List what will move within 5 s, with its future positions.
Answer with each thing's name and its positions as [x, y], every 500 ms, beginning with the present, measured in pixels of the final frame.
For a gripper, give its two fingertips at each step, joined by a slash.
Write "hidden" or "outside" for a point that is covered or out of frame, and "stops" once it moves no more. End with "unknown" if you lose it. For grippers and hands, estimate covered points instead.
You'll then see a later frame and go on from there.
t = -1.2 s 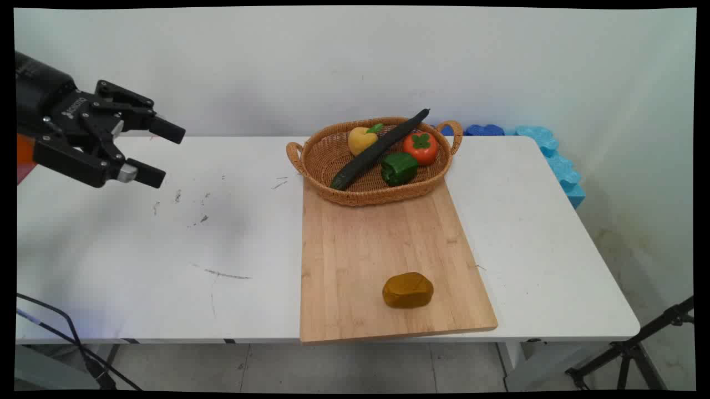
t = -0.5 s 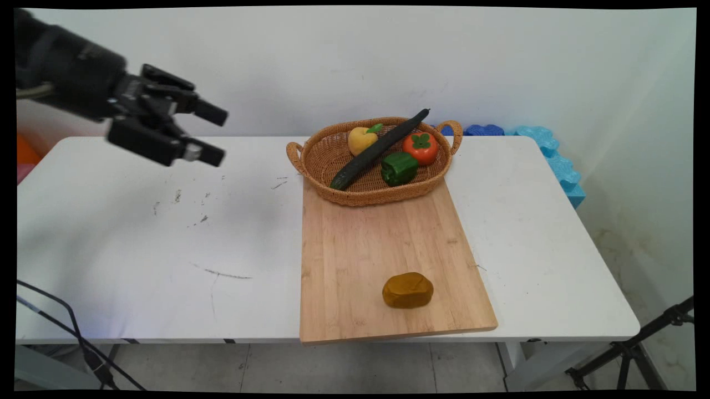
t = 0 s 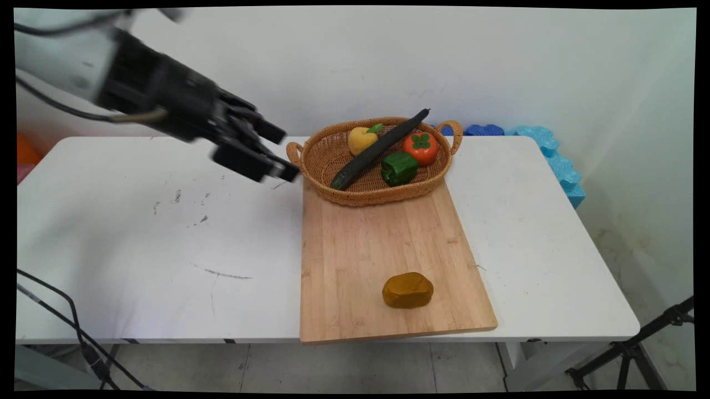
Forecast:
brown toy potato: [408, 290] [408, 290] [408, 290] [408, 290] [410, 289] [411, 289] [410, 278] [402, 234] [364, 169] [336, 141] [337, 147]
black robot gripper: [295, 174]/[282, 136] [356, 226]/[334, 185] [396, 277]/[374, 235] [413, 301]/[395, 265] [415, 301]/[400, 268] [417, 301]/[405, 272] [418, 290]/[409, 265] [411, 245]/[403, 220] [374, 176]/[366, 155] [346, 144]/[339, 127] [347, 150]/[340, 134]

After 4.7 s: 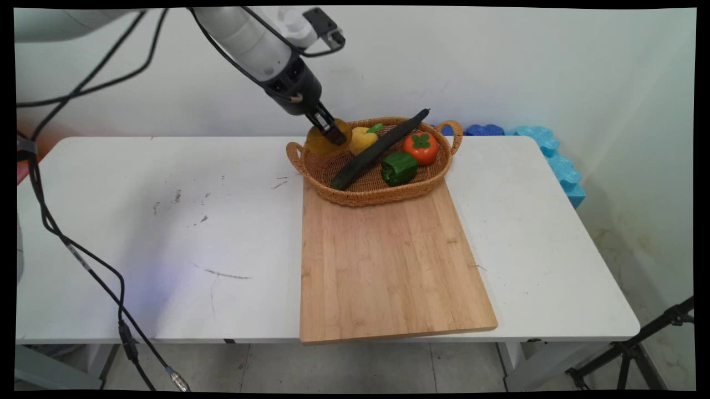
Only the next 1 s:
brown toy potato: [328, 137] [345, 155] [362, 171]
black robot gripper: [338, 141]/[332, 124] [355, 158]/[347, 142] [366, 171]/[358, 156]

